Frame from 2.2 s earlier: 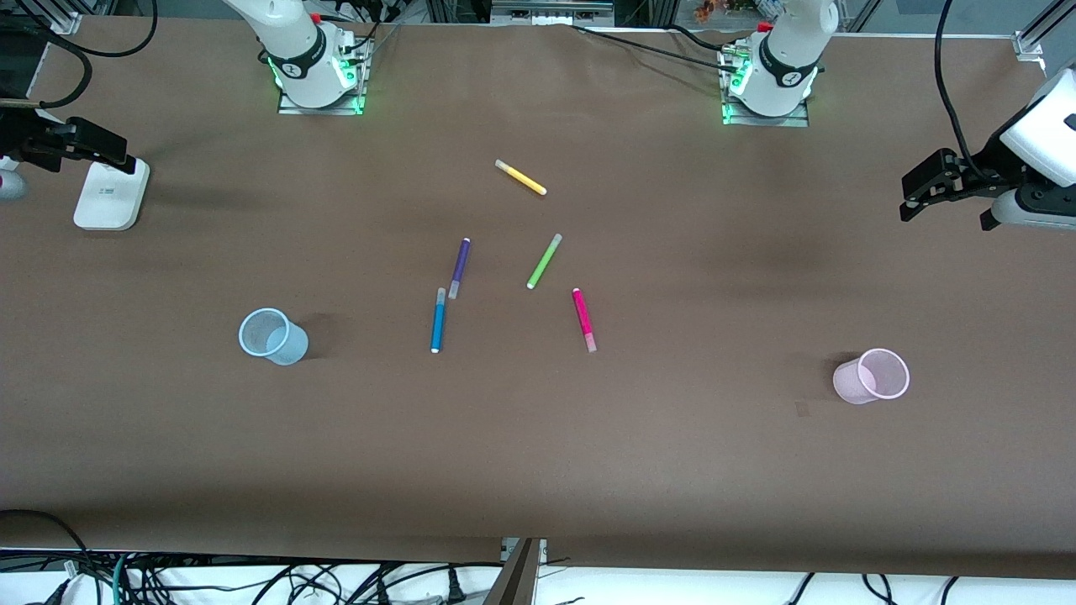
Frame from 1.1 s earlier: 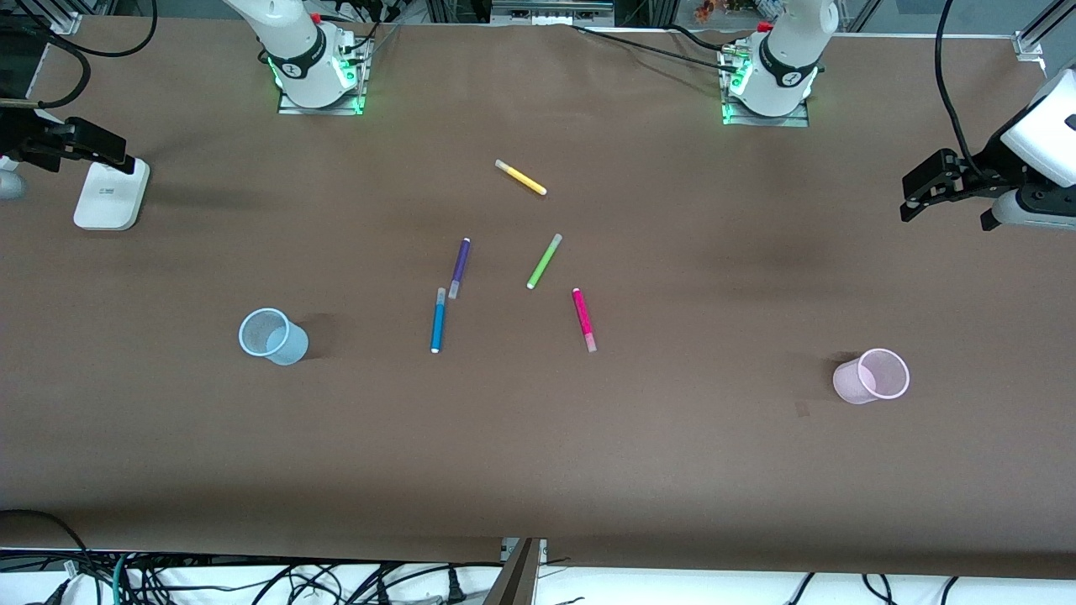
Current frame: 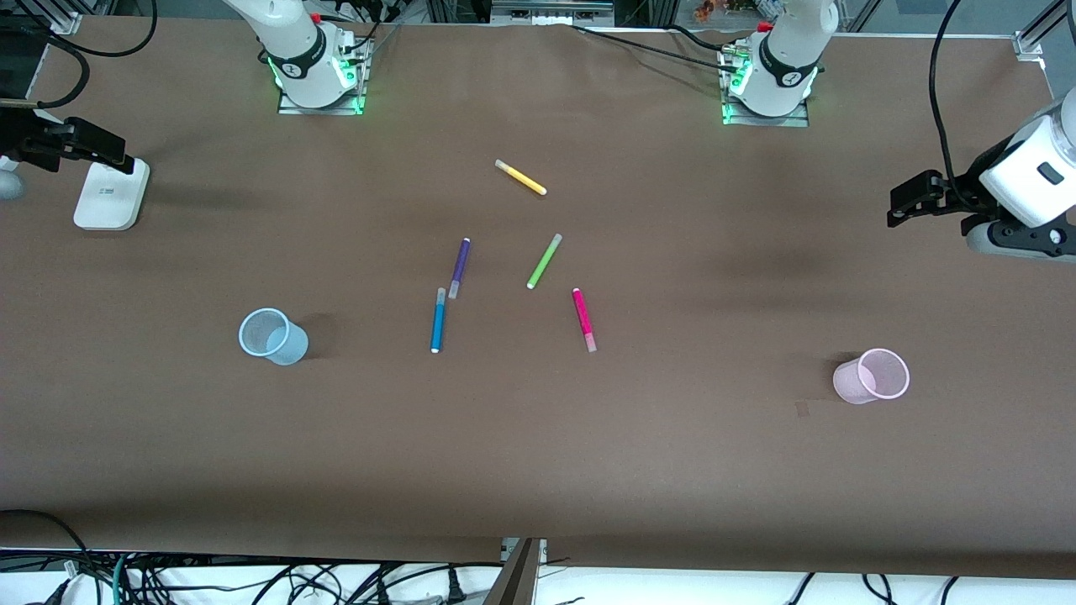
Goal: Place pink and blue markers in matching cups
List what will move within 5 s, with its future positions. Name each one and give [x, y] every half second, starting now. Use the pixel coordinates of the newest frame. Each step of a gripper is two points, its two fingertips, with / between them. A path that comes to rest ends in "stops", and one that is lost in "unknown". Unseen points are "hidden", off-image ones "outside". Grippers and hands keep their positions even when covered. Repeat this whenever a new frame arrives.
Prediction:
pink marker: [583, 319] [583, 319] [583, 319] [583, 319] hidden hidden hidden hidden [629, 329] [672, 332] [752, 342]
robot's left gripper: [891, 220]/[959, 228] [852, 217]/[918, 219] [733, 251]/[793, 249] [654, 287]/[707, 278] [592, 300]/[639, 289] [576, 320]/[619, 311] [571, 329]/[611, 322] [586, 336]/[597, 334] [618, 353]/[626, 351] [667, 353]/[674, 348] [759, 368]/[763, 360]
robot's right gripper: [62, 166]/[130, 168] [63, 167]/[130, 169] [82, 192]/[148, 192] [168, 242]/[227, 236] [234, 276]/[290, 267] [309, 302]/[362, 298] [359, 316]/[408, 313] [386, 321]/[432, 320] [393, 327]/[438, 325] [406, 329]/[450, 327] [418, 327]/[454, 325]

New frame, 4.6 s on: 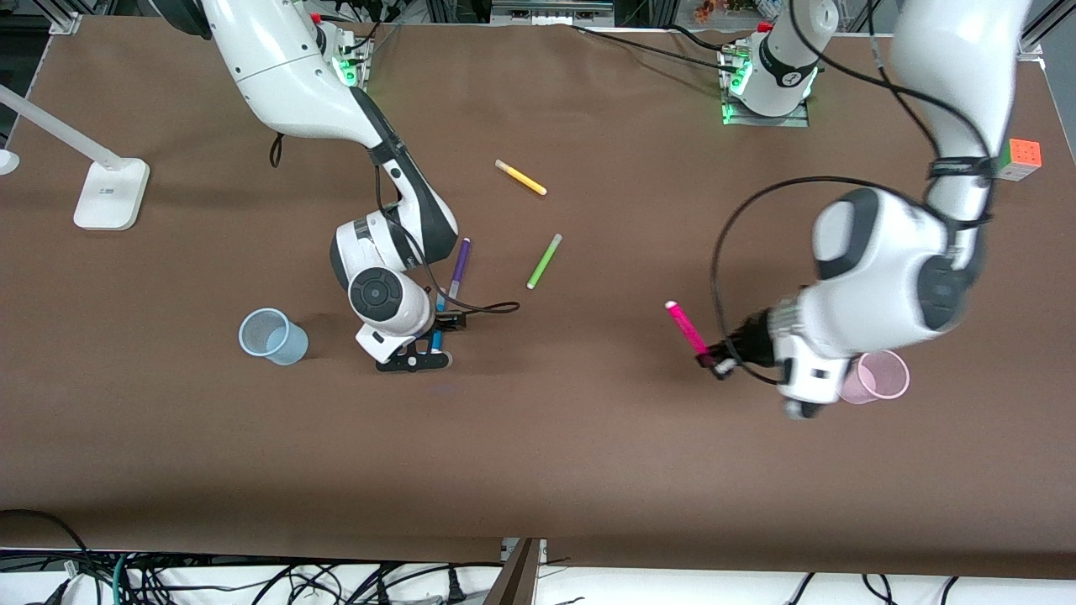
pink marker: [691, 333] [774, 345] [833, 358] [871, 358] [876, 360] [879, 361] [882, 356] [882, 354] [873, 369] [861, 368] [857, 366]
blue marker: [439, 319] [439, 319] [439, 319] [419, 320] [348, 301] [286, 282] hidden hidden [210, 314] [215, 322] [222, 328]
robot's left gripper: [698, 359]/[704, 353] [784, 370]/[787, 362] [840, 379]/[841, 370] [877, 379]/[877, 371] [887, 381]/[885, 373] [879, 378]/[876, 370] [881, 373]/[878, 366] [884, 371]/[881, 364] [898, 382]/[883, 352] [916, 378]/[914, 346] [901, 329]/[929, 303]
robot's right gripper: [410, 328]/[452, 326] [423, 327]/[452, 325] [434, 327]/[442, 327] [413, 334]/[421, 332] [342, 311]/[350, 307] [283, 291]/[290, 285] [237, 292]/[243, 285] [224, 306]/[229, 298] [227, 323]/[231, 314] [230, 331]/[232, 322] [238, 338]/[239, 329]

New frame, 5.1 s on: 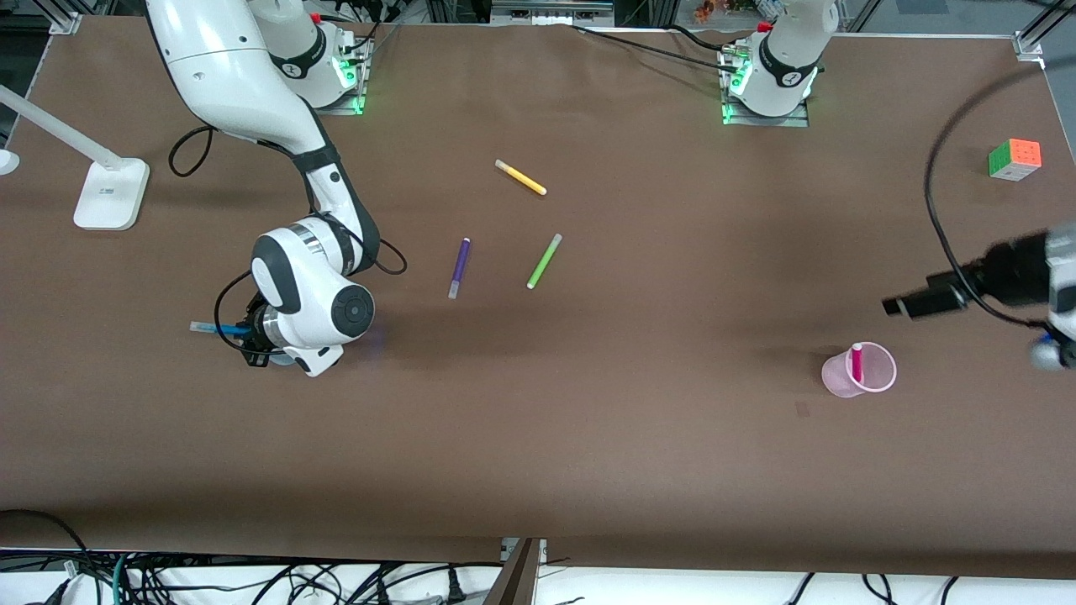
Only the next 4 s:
blue marker: [224, 329] [238, 335] [259, 338] stops
robot's left gripper: [887, 307]/[927, 284] [857, 251]/[929, 238] [839, 246]/[916, 238] [845, 242]/[922, 235] [856, 224]/[934, 224] [855, 193]/[927, 196] [855, 183]/[922, 188] [873, 190]/[942, 196] [872, 198]/[941, 204]
robot's right gripper: [239, 337]/[241, 328] [251, 343]/[252, 330] [252, 362]/[257, 316] [241, 350]/[267, 304] [208, 326]/[254, 287] [131, 289]/[188, 254] [124, 252]/[187, 231] [154, 214]/[216, 211] [87, 185]/[150, 188]

